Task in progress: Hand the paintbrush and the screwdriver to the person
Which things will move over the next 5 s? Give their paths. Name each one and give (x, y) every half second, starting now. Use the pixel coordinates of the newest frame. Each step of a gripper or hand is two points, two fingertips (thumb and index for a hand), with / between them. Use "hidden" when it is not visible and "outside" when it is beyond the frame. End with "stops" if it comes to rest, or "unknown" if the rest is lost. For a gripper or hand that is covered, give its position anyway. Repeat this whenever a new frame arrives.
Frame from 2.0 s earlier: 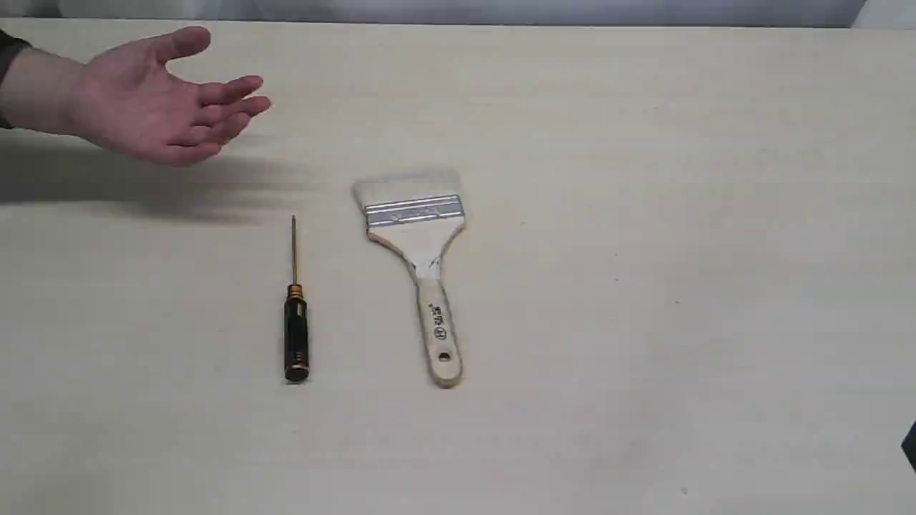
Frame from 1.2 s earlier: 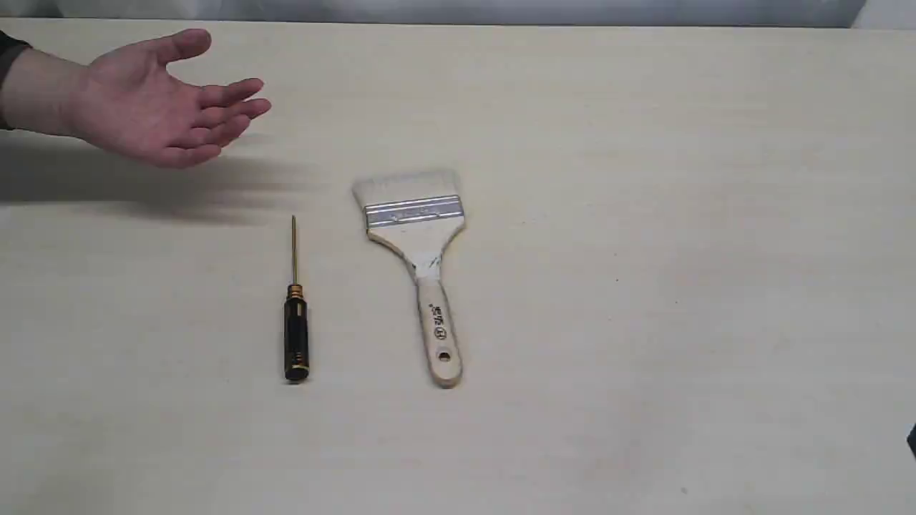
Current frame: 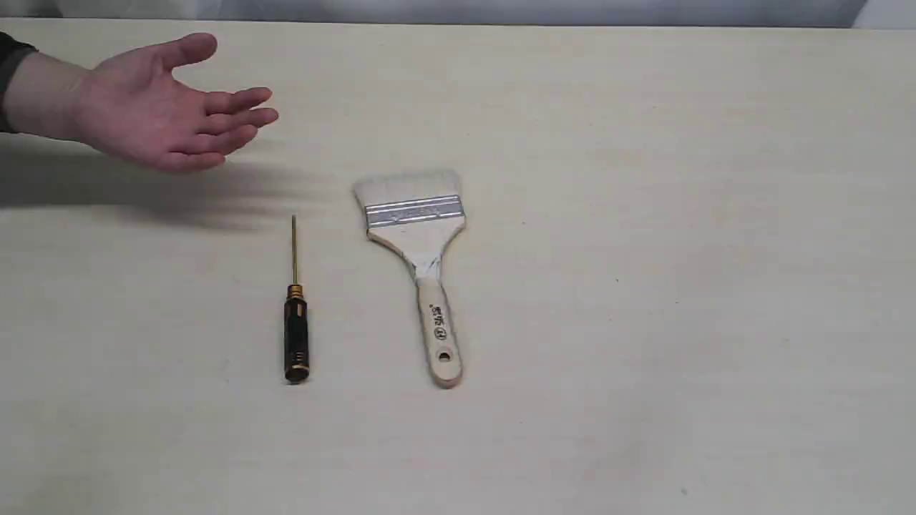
robot's right gripper: outside outside outside (387, 215)/(408, 203) (343, 191)/(401, 164) (295, 81)/(360, 62) outside (424, 65)/(477, 27) (420, 77)/(492, 47) (400, 184)/(467, 151) (386, 237)/(460, 207)

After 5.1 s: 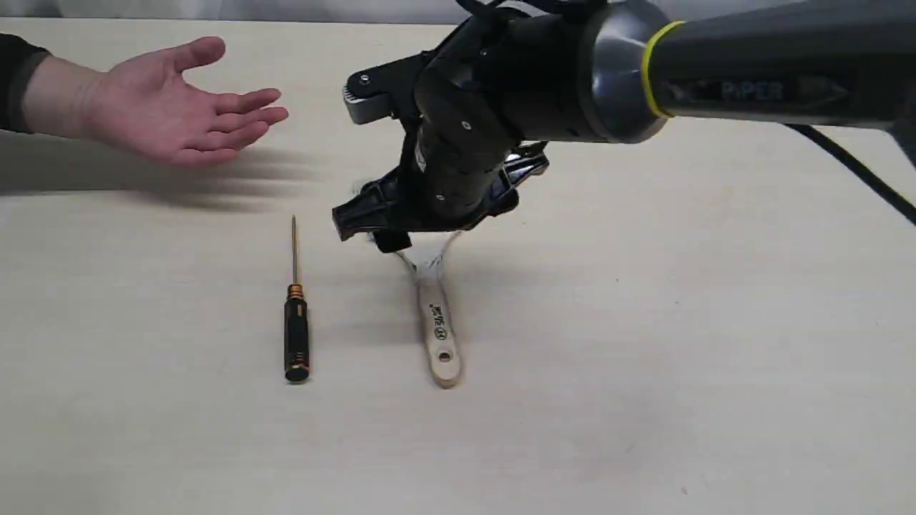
wooden-handled paintbrush: (421, 266) (421, 266) (409, 259) (398, 250) (393, 163) (338, 135) (270, 122) (212, 114) (193, 128) hidden hidden
person's hand: (220, 46)/(276, 94) (219, 53)/(275, 100) (222, 56)/(278, 103) (226, 46)/(282, 90) (230, 45)/(287, 88) (240, 52)/(299, 101) (252, 61)/(312, 118) (255, 65)/(315, 129) (221, 49)/(274, 117) (52, 64)/(76, 124) outside
robot's right gripper: (387, 241)/(461, 215) (392, 278)/(448, 258) (384, 284)/(438, 263) (385, 271)/(423, 257) (379, 217)/(418, 202) (268, 94)/(315, 83) (243, 116)/(284, 102) (206, 160)/(258, 138) (184, 160)/(245, 138) (251, 194)/(306, 161) (253, 273)/(307, 244)

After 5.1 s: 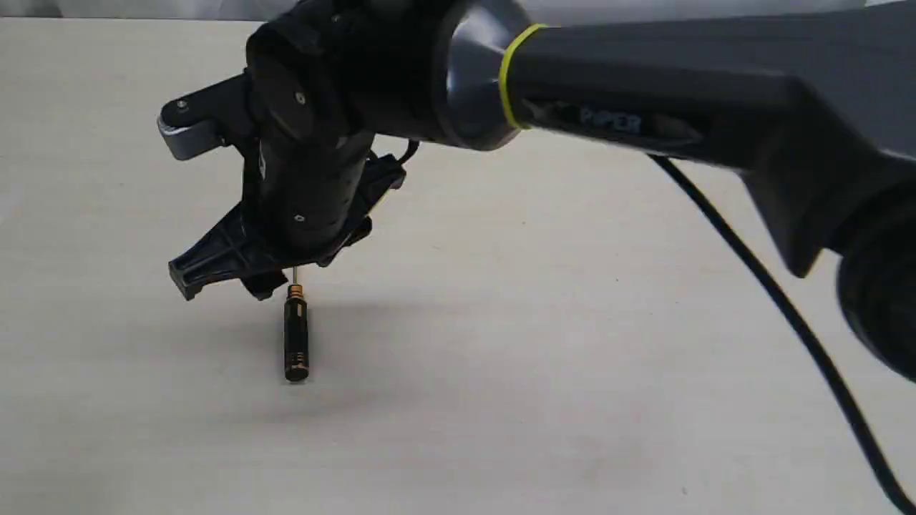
black and gold screwdriver: (295, 306) (295, 306) (294, 310) (293, 293) (233, 177) (218, 144) (202, 126) (192, 127) hidden hidden hidden
person's hand: outside outside (119, 9)/(154, 50) (241, 28)/(307, 98) (237, 48)/(304, 113) (239, 73)/(307, 135) (223, 88)/(291, 151) (197, 86)/(265, 154) outside outside outside
robot's right gripper: (252, 294)/(312, 261) (242, 330)/(308, 295) (272, 332)/(297, 318) (290, 328)/(311, 315) (199, 166)/(226, 152) (184, 124)/(208, 113) (193, 166)/(245, 138) (218, 54)/(224, 51) (317, 102)/(324, 98) (492, 238)/(498, 233) (598, 214)/(603, 207)

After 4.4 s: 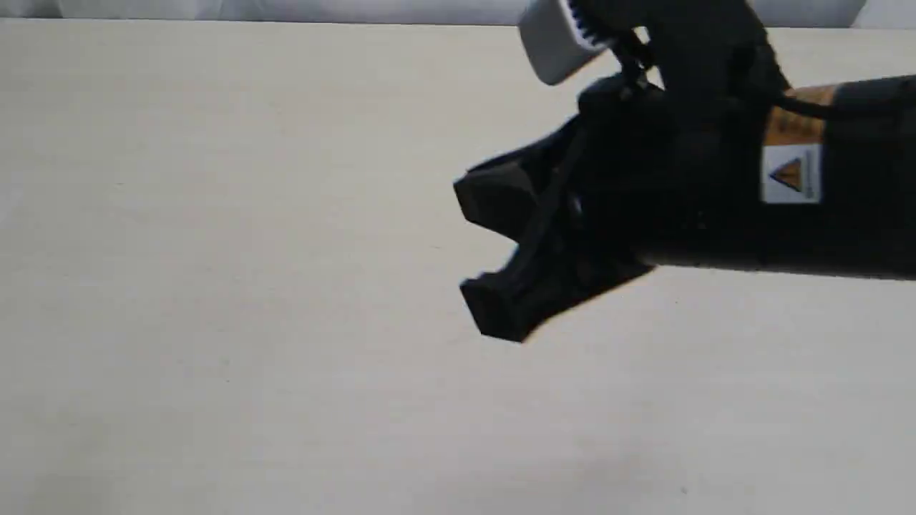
robot's right gripper: (468, 209)/(474, 204) (592, 218)/(598, 211) outside outside outside outside outside outside stops

